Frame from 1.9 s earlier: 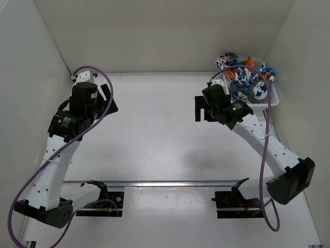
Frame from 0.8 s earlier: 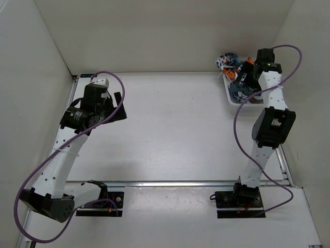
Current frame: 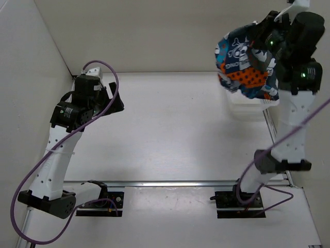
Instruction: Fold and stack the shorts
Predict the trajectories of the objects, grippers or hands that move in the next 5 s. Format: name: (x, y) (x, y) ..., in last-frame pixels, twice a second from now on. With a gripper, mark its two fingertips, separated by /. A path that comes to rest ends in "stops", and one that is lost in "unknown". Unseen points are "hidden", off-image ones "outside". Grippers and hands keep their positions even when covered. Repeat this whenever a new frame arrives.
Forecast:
colorful patterned shorts: (246, 65) (182, 138) (166, 154) (166, 154) (143, 125) (126, 101) (150, 127) (153, 129) (152, 129) (151, 127) (151, 94)
robot's left gripper: (103, 109)/(122, 104) (97, 99)/(115, 93) (118, 136)/(134, 130) (116, 139)/(127, 131) (116, 93)/(116, 93) (174, 110)/(181, 110) (126, 110)/(139, 104) (114, 172)/(125, 159) (113, 170)/(122, 156) (117, 161)/(117, 161) (101, 81)/(101, 81)
robot's right gripper: (248, 29)/(248, 29) (166, 128)/(182, 124) (200, 117)/(217, 119) (184, 145)/(202, 145) (187, 126)/(206, 128) (232, 104)/(252, 112) (221, 127)/(238, 135) (193, 150)/(206, 158) (189, 150)/(200, 157) (193, 150)/(193, 150) (200, 81)/(200, 81)

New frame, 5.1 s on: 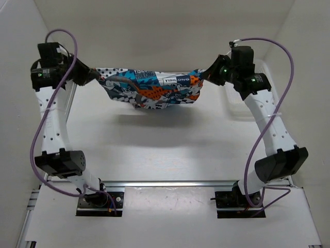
colorful patterned shorts: (151, 87) (156, 95) (161, 126) (160, 139) (158, 138) (156, 132) (153, 122) (152, 116) (157, 126) (162, 133) (165, 137)
robot's left gripper: (98, 74)/(98, 74) (90, 72)/(90, 72) (65, 90)/(65, 90) (106, 76)/(106, 76) (111, 91)/(111, 91) (109, 92)/(109, 92) (104, 75)/(104, 75) (107, 77)/(107, 77) (123, 106)/(123, 106) (131, 150)/(131, 150) (122, 157)/(135, 151)
robot's right gripper: (202, 76)/(202, 76) (218, 77)/(218, 77) (258, 96)/(258, 96) (214, 98)/(214, 98) (196, 102)/(196, 102) (194, 96)/(194, 96) (191, 83)/(191, 83) (191, 80)/(191, 80) (204, 95)/(204, 95) (214, 120)/(214, 120) (207, 120)/(221, 126)

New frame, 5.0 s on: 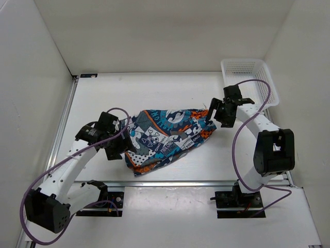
colorful patterned shorts: (166, 137) (163, 137) (167, 142) (167, 142) (167, 143) (166, 143) (164, 142) (166, 138) (158, 144) (155, 143) (156, 141)
robot's left gripper: (122, 157)/(135, 151) (123, 164)/(132, 157) (129, 143)/(129, 143) (124, 149)/(124, 149) (117, 136)/(128, 131) (119, 140)/(121, 138) (127, 141)/(127, 141) (132, 141)/(132, 141) (133, 141)/(133, 141) (133, 140)/(133, 140) (128, 126)/(135, 123)
robot's right gripper: (207, 120)/(221, 126) (206, 128)/(211, 131) (213, 149)/(217, 152) (213, 144)/(227, 154) (210, 137)/(226, 144) (206, 145)/(219, 152) (214, 144)/(214, 144) (202, 121)/(202, 121) (159, 125)/(159, 125) (134, 135)/(151, 131) (173, 135)/(190, 136)

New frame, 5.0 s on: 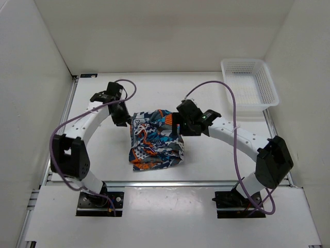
colorful patterned shorts: (156, 141) (156, 141) (154, 140) (145, 139) (142, 139) (156, 140) (153, 145) (151, 145) (151, 146) (151, 146) (160, 143)
robot's left gripper: (127, 126)/(131, 124) (136, 137)/(151, 135) (144, 133)/(144, 133) (134, 129)/(134, 129) (132, 129)/(132, 129) (142, 132)/(143, 132) (135, 142)/(136, 142) (121, 135)/(130, 131) (118, 137)/(127, 134) (120, 143)/(122, 142) (143, 127)/(144, 126)
robot's right gripper: (173, 134)/(188, 134) (174, 136)/(189, 139) (176, 143)/(177, 144) (166, 142)/(180, 145) (163, 152)/(163, 152) (176, 141)/(182, 142) (179, 146)/(195, 147) (176, 140)/(177, 140) (167, 153)/(167, 153) (182, 124)/(199, 125) (224, 117)/(243, 124)

